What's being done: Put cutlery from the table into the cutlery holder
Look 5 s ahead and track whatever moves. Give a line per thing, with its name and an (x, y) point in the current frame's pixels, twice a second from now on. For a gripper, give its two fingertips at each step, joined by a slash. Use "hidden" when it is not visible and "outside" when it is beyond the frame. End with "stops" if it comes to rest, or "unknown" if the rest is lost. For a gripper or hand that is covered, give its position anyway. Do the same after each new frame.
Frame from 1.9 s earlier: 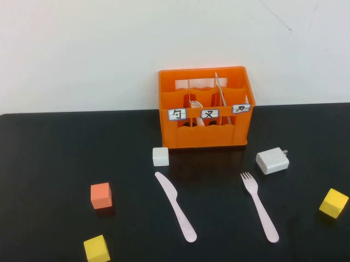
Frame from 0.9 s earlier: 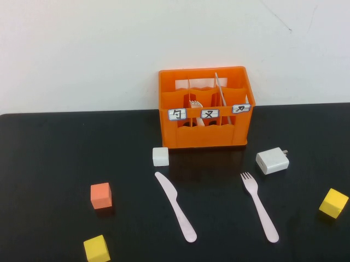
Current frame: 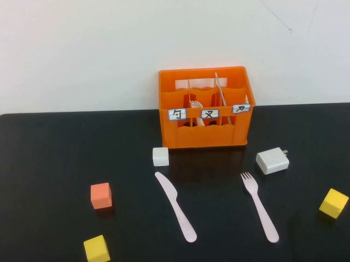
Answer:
robot's left gripper: outside outside outside outside outside outside (5, 217)/(5, 217) (86, 239)/(86, 239) (97, 231)/(97, 231) (98, 231)/(98, 231) (98, 234)/(98, 234)
robot's right gripper: outside outside outside outside outside outside outside (297, 182)/(297, 182) (251, 204)/(251, 204) (255, 188)/(256, 186) (251, 213)/(267, 200)

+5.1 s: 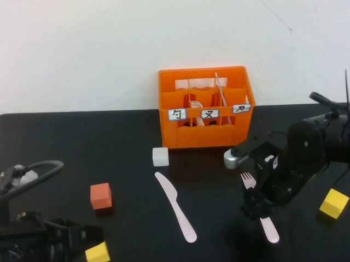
pale pink plastic fork: (260, 207) (260, 207) (260, 207) (261, 207) (254, 187) (233, 88) (204, 53) (186, 61) (188, 76) (199, 103) (199, 103)
robot's left gripper: (98, 233)/(98, 233) (98, 232)/(98, 232) (98, 232)/(98, 232) (97, 231)/(98, 231) (97, 231)/(97, 231) (97, 231)/(97, 231) (98, 229)/(98, 229) (98, 228)/(98, 228) (100, 229)/(100, 229) (103, 229)/(103, 229) (96, 178)/(96, 178)
robot's right gripper: (250, 214)/(266, 201) (251, 219)/(266, 205) (256, 218)/(270, 203) (261, 212)/(266, 207) (253, 190)/(257, 186) (232, 84)/(239, 81) (197, 58)/(203, 55) (183, 72)/(189, 69) (182, 77)/(190, 71) (180, 79)/(190, 68) (219, 71)/(219, 70)

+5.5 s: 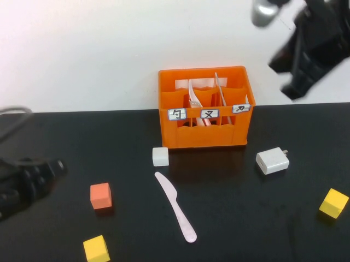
pale pink plastic knife: (176, 207) (176, 207) (176, 207) (176, 207) (176, 207) (176, 207) (175, 208) (171, 209) (166, 209) (181, 168) (210, 100)
robot's left gripper: (56, 162)/(56, 161) (76, 225)/(76, 224) (160, 221)/(160, 221) (162, 211)/(185, 209) (162, 214)/(186, 213) (164, 216)/(187, 214) (167, 221)/(191, 221) (161, 227)/(183, 229) (160, 231)/(168, 232) (160, 211)/(169, 213) (203, 147)/(212, 147)
robot's right gripper: (275, 61)/(275, 61) (306, 155)/(306, 155) (327, 243)/(327, 243) (333, 249)/(333, 249) (338, 257)/(338, 257) (346, 248)/(346, 248) (348, 248)/(348, 248) (347, 245)/(347, 245) (339, 228)/(339, 228) (337, 223)/(337, 223) (337, 222)/(337, 222)

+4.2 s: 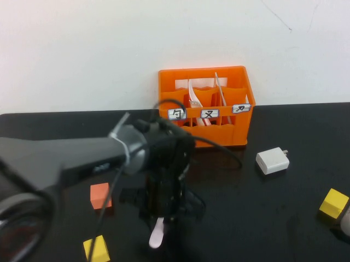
pale pink plastic knife: (164, 209) (193, 141) (222, 73) (239, 36) (236, 46) (225, 56) (224, 84) (224, 95) stops
robot's left gripper: (158, 227)/(167, 229) (166, 207)/(175, 209) (222, 93)/(232, 92) (240, 39)/(249, 37) (228, 62)/(236, 62) (223, 65)/(231, 64) (234, 77)/(245, 79) (229, 67)/(241, 70) outside (131, 58)/(131, 58) (71, 156)/(71, 156)
robot's right gripper: (339, 227)/(339, 227) (337, 223)/(337, 223) (336, 222)/(336, 222) (338, 225)/(338, 225) (335, 227)/(335, 227) (334, 227)/(334, 227) (332, 223)/(332, 223) (342, 245)/(342, 245) outside outside outside

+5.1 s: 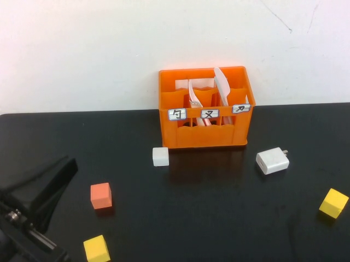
robot's left gripper: (69, 160)/(69, 160) (69, 159)/(69, 160) (46, 159)/(46, 159) outside outside outside outside stops

